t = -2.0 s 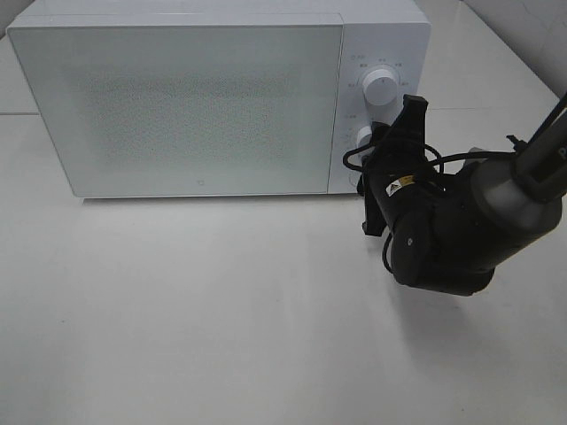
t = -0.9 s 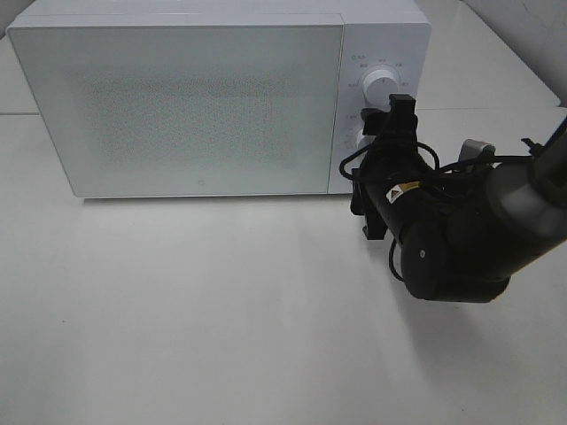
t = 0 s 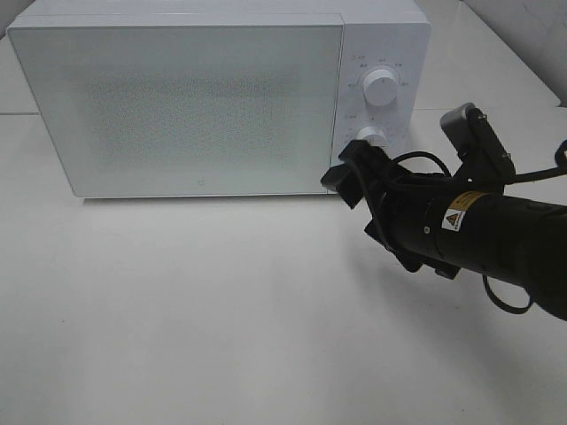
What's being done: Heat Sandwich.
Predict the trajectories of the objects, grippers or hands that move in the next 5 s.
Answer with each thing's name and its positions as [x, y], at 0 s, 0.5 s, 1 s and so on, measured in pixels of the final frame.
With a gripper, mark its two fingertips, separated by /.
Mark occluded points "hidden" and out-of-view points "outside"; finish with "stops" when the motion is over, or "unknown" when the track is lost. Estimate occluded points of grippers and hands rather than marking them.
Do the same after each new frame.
black robot gripper: [341, 159]/[330, 182] [351, 232]/[346, 261] [438, 310]/[427, 347] outside outside outside outside outside outside outside [480, 91]/[474, 116]

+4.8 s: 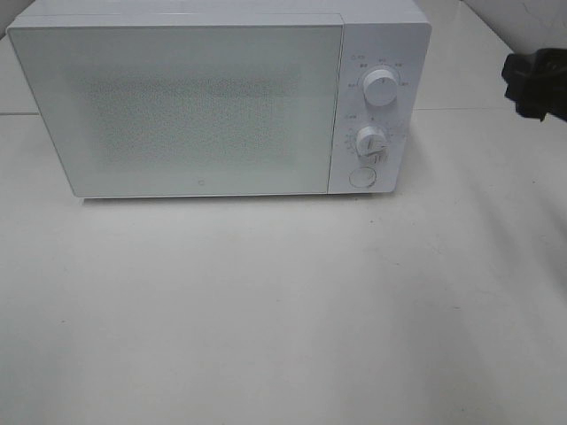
black robot gripper: [512, 64]/[510, 81] [432, 133]/[420, 168] [385, 190]/[365, 227] [373, 187]/[353, 217] [386, 177]/[382, 240] [399, 197]/[402, 250] [390, 205]/[392, 230] [376, 190]/[377, 207] [365, 179]/[365, 190] [362, 175]/[362, 184] [361, 175]/[361, 184]

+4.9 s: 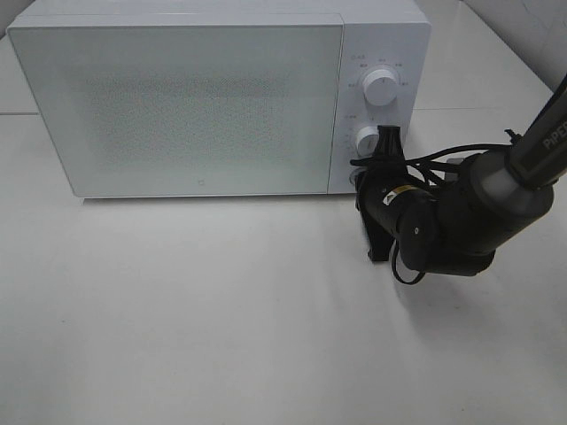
white microwave door: [188, 111] [188, 111] [186, 116] [168, 147] [119, 191] [97, 206] [91, 210] stops
black robot gripper: [361, 175]/[361, 184] [361, 174]/[361, 183] [360, 173]/[360, 181] [359, 173]/[359, 181] [359, 173]/[359, 181] [359, 173]/[359, 181] [361, 172]/[361, 181] [367, 180]/[367, 189] [358, 201]/[360, 210] [351, 222]/[356, 232] [357, 234]/[365, 247]

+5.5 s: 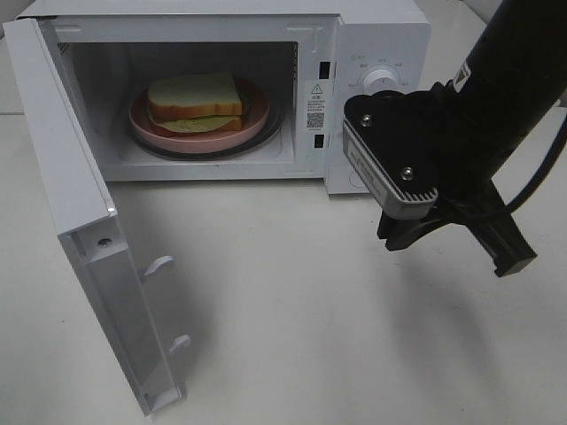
black robot gripper: [383, 232]/[392, 245] [353, 205]/[358, 225] [324, 179]/[325, 204] [282, 155]/[281, 184] [246, 149]/[245, 181] [226, 143]/[223, 174] [221, 139]/[218, 169] [219, 137]/[217, 165] [218, 139]/[217, 162] [216, 144]/[216, 158] [221, 144]/[221, 156]

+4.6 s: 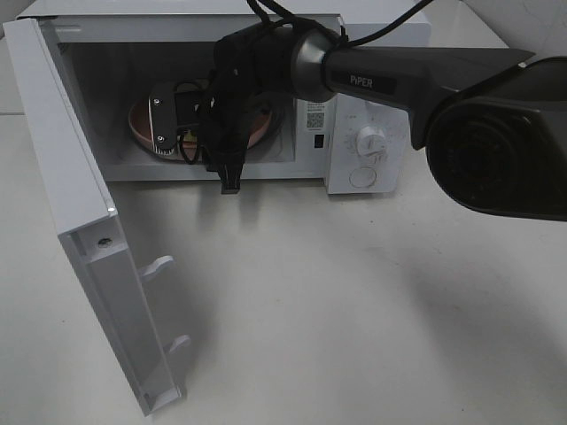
pink plate: [200, 121] [204, 120] [208, 118] [212, 117] [213, 120] [212, 125] [230, 140] [268, 163] [307, 187] [361, 203] [417, 211]
sandwich: [197, 109] [200, 108] [204, 107] [207, 106] [209, 108] [207, 112] [225, 127] [268, 149] [310, 171] [363, 185] [415, 191]
black robot gripper: [216, 145]/[215, 158] [223, 143]/[222, 155] [229, 141]/[229, 153] [237, 140]/[237, 152] [245, 143]/[245, 154] [253, 149]/[253, 161] [278, 167]/[277, 180] [321, 195]/[318, 209] [364, 223]/[359, 239] [410, 254]/[422, 269] [460, 266]/[470, 291]

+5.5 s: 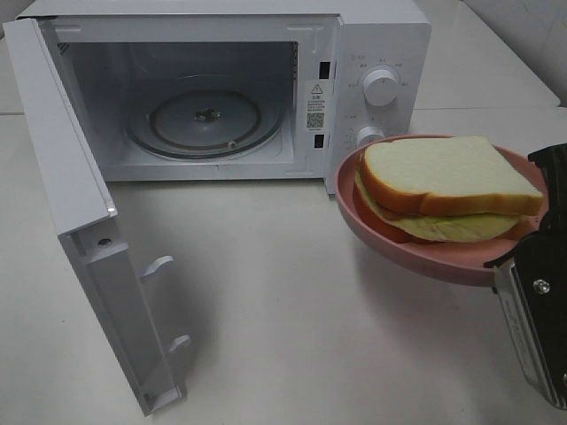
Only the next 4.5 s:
pink plate: [449, 210] [528, 198] hidden hidden hidden hidden hidden hidden hidden hidden
sandwich: [448, 190] [530, 179] hidden hidden hidden hidden hidden hidden hidden hidden
black robot gripper: [486, 264]/[496, 287] [560, 246]/[563, 266] outside outside outside outside [555, 275]/[548, 305] [545, 261]/[527, 292] [548, 246]/[532, 276] [563, 252]/[549, 285]

